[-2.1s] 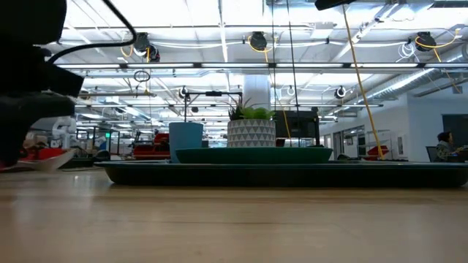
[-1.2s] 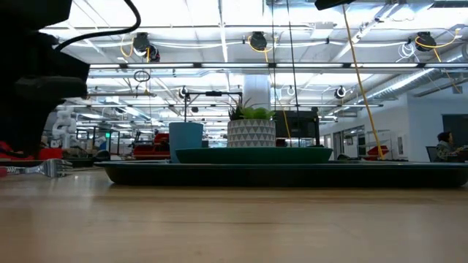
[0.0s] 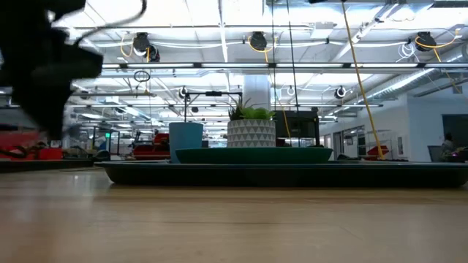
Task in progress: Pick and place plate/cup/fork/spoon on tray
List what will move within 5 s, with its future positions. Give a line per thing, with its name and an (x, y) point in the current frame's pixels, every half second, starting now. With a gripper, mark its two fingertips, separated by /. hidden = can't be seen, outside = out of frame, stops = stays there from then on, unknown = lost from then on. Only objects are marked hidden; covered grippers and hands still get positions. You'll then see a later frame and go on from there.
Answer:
fork with red handle: (31, 137) (139, 33) (222, 2) (255, 4) (261, 9) (262, 15) (279, 10) (296, 7) (289, 9) (290, 10) (301, 9)
robot's left gripper: (58, 139)/(58, 139) (172, 3)/(172, 3) outside outside outside outside outside outside outside outside outside
robot's right gripper: outside outside/(256, 0) outside outside/(267, 10) (252, 12)/(256, 25) (251, 14)/(252, 17) (272, 13)/(273, 14) (303, 28)/(304, 28) (290, 36)/(291, 35) (282, 36)/(283, 36) (282, 37)/(283, 37)

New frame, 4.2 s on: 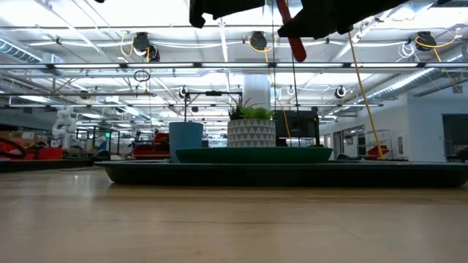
fork with red handle: (283, 10) (294, 9) (305, 8) (316, 7) hidden hidden hidden hidden hidden hidden (306, 2)
robot's left gripper: outside outside outside outside outside outside outside outside outside outside (216, 35)/(214, 19)
robot's right gripper: (282, 35)/(284, 35) (282, 36)/(283, 36) (282, 37)/(283, 36) (270, 6)/(273, 8) outside outside outside outside outside outside outside

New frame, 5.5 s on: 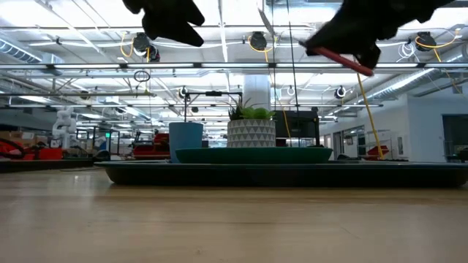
fork with red handle: (313, 47) (355, 92) (360, 126) (356, 158) (357, 162) (358, 166) (358, 168) (357, 169) (355, 170) stops
robot's left gripper: (202, 43)/(201, 24) (189, 33)/(182, 7) (188, 29)/(178, 2) (196, 28)/(189, 3) (203, 23)/outside (203, 22)/outside (202, 22)/outside (205, 18)/outside (206, 18)/outside (207, 19)/outside (208, 19)/outside
robot's right gripper: (309, 47)/(310, 50) (348, 91)/(349, 93) (352, 124)/(354, 126) (346, 154)/(350, 156) (345, 167)/(349, 169) (339, 169)/(352, 174) (343, 140)/(356, 144) (337, 145)/(340, 146) (341, 158)/(341, 158) (337, 162)/(337, 162) (330, 161)/(330, 161)

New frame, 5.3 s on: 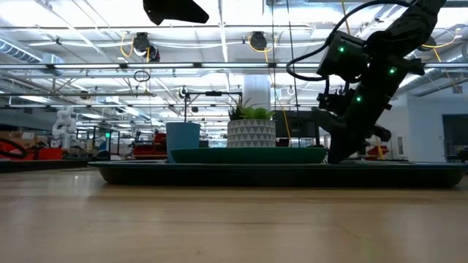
robot's left gripper: (208, 19)/outside (208, 22)/outside (209, 23)/outside (209, 22)/outside (196, 42)/(191, 25) (133, 100)/(137, 103) (100, 124)/(108, 136) (107, 137)/(113, 147) (109, 155)/(112, 163) (115, 160)/(119, 165) (110, 170)/(113, 173)
robot's right gripper: (329, 159)/(329, 159) (333, 158)/(333, 158) (332, 157)/(332, 157) (328, 160)/(328, 160) (323, 138)/(323, 138) (321, 99)/(321, 99) (328, 106)/(328, 106) stops

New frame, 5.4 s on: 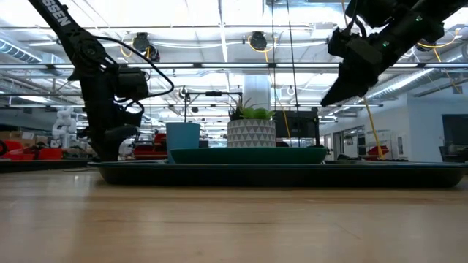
metal spoon: (94, 169) (115, 114) (136, 59) (171, 3) (212, 2) hidden (244, 2) (242, 2) (242, 3) hidden hidden
robot's left gripper: (113, 171)/(113, 171) (120, 139)/(120, 139) (143, 67)/(143, 67) outside outside outside outside outside outside outside outside
robot's right gripper: (322, 99)/(322, 99) (300, 72)/(300, 72) (287, 60)/(287, 60) (255, 33)/(258, 37) (229, 19)/(242, 31) (226, 14)/(235, 25) (234, 28)/(240, 33) (237, 31)/(238, 32) (245, 28)/(245, 28) (267, 1)/(267, 1) outside

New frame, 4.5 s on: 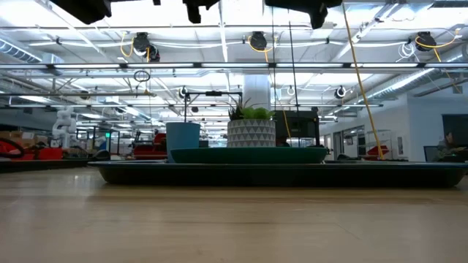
robot's left gripper: outside outside (272, 4)/outside outside outside outside outside (260, 41)/(260, 41) (244, 45)/(244, 45) (253, 49)/(254, 49) (252, 52)/(252, 52)
robot's right gripper: (267, 1)/(267, 1) outside (267, 6)/(267, 6) (269, 3)/(269, 3) (269, 7)/(269, 7) (269, 6)/(269, 6) (275, 16)/(275, 21) (290, 15)/(297, 31) outside (258, 2)/(271, 16) (260, 12)/(267, 18)

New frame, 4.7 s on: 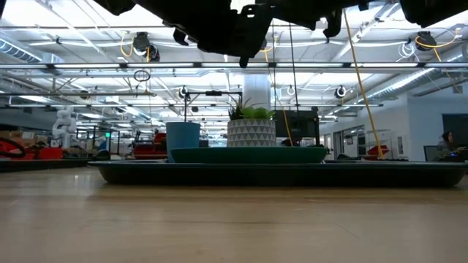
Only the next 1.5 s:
robot's left gripper: (252, 52)/(252, 52) (252, 52)/(253, 52) (253, 57)/(254, 57) (262, 60)/(274, 61)
robot's right gripper: (259, 5)/(270, 16) (260, 14)/(266, 19) (258, 17)/(258, 17) (264, 17)/(264, 17)

